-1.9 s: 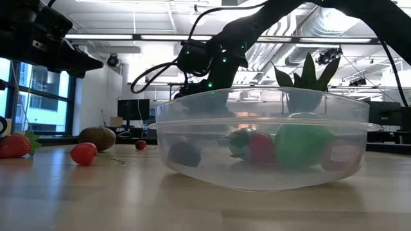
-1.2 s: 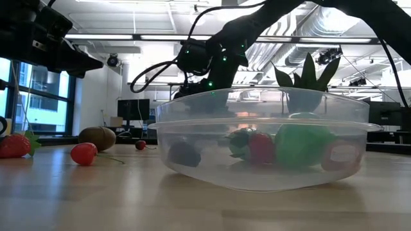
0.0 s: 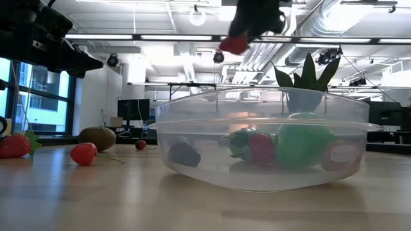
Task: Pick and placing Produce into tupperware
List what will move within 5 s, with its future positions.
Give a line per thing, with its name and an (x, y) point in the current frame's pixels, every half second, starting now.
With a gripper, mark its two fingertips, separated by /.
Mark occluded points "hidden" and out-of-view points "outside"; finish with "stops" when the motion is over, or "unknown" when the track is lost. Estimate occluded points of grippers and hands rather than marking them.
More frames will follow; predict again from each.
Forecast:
red toy strawberry: (234, 44) (221, 74) (219, 112) (220, 139) (220, 140) (218, 146) (215, 147) stops
robot's right gripper: (231, 40)/(235, 50) (220, 68)/(219, 80) (217, 109)/(215, 118) (221, 131)/(216, 136) (221, 133)/(216, 138) (218, 131)/(213, 138) (201, 90)/(201, 100) (169, 74)/(182, 82) (168, 116)/(184, 121) (170, 125)/(187, 128) (169, 138)/(186, 141)

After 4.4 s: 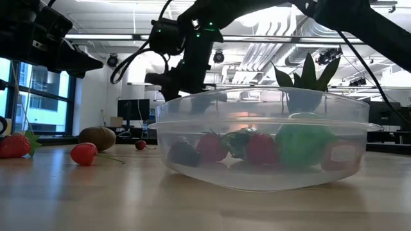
purple toy eggplant: hidden hidden hidden hidden hidden hidden (176, 110) (199, 52) (239, 16) (246, 25) (246, 81)
robot's right gripper: (171, 125)/(187, 128) (168, 135)/(185, 137) (168, 147)/(185, 150) (167, 149)/(184, 151) (169, 149)/(183, 151) (169, 149)/(180, 150) (163, 125)/(174, 125) (187, 56)/(196, 59) (229, 18)/(238, 22) (240, 40)/(245, 53) (235, 92)/(237, 103)

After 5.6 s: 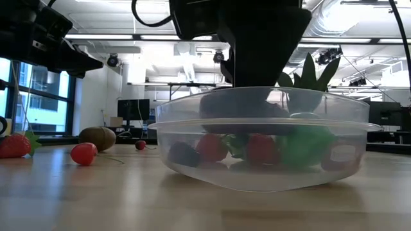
purple toy eggplant: (247, 115) (249, 118) (246, 138) (245, 150) stops
robot's right gripper: (243, 125)/(240, 133) (244, 131)/(241, 138) (241, 128)/(237, 137) (189, 51)/(195, 63) (182, 105)/(187, 111) (197, 128)/(202, 128) (198, 138)/(203, 138) (195, 143)/(200, 143) (194, 146)/(197, 146) stops

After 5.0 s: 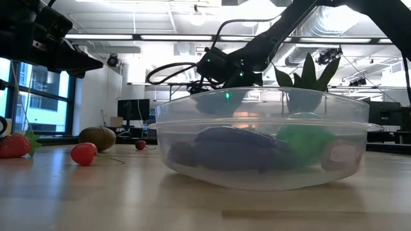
red toy cherry: hidden (189, 47) (220, 34) (237, 85) hidden hidden hidden hidden hidden hidden hidden
robot's right gripper: (194, 146)/(196, 146) (184, 96)/(186, 98) (215, 21)/(217, 30) (232, 85)/(233, 93) (236, 115)/(236, 120) (237, 118)/(237, 124) (184, 81)/(193, 87) (174, 101)/(183, 105) (177, 124)/(187, 126) (174, 127)/(190, 131) (170, 139)/(188, 143)

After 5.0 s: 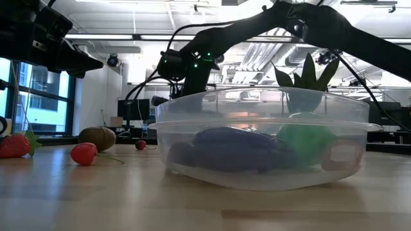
purple toy eggplant: (243, 150) (243, 150) (243, 150) (243, 150) (243, 150) (243, 150) (243, 150) (243, 150) (240, 150) (237, 151) (234, 151)
red toy strawberry: hidden hidden hidden hidden hidden (214, 22) (227, 76) (231, 128) (231, 131) (231, 134) (231, 137)
robot's right gripper: (170, 139)/(188, 143) (171, 144)/(188, 147) (175, 145)/(184, 147) (173, 136)/(182, 137) (185, 74)/(192, 76) (208, 30)/(217, 35) (219, 84)/(228, 90) (222, 128)/(230, 131) (219, 128)/(229, 131) (210, 58)/(222, 68) (259, 25)/(260, 40)

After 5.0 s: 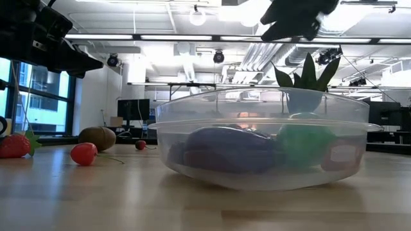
robot's left gripper: (103, 67)/(103, 67) (103, 67)/(103, 67) (103, 67)/(103, 67) (103, 67)/(103, 67) (103, 67)/(103, 67) (105, 65)/(104, 65) (99, 77)/(99, 77) (101, 112)/(101, 112) (103, 114)/(103, 113) (101, 122)/(99, 118) (106, 126)/(101, 120)
robot's right gripper: (259, 25)/(260, 40) (275, 34)/(272, 39) (286, 43)/(285, 44) stops

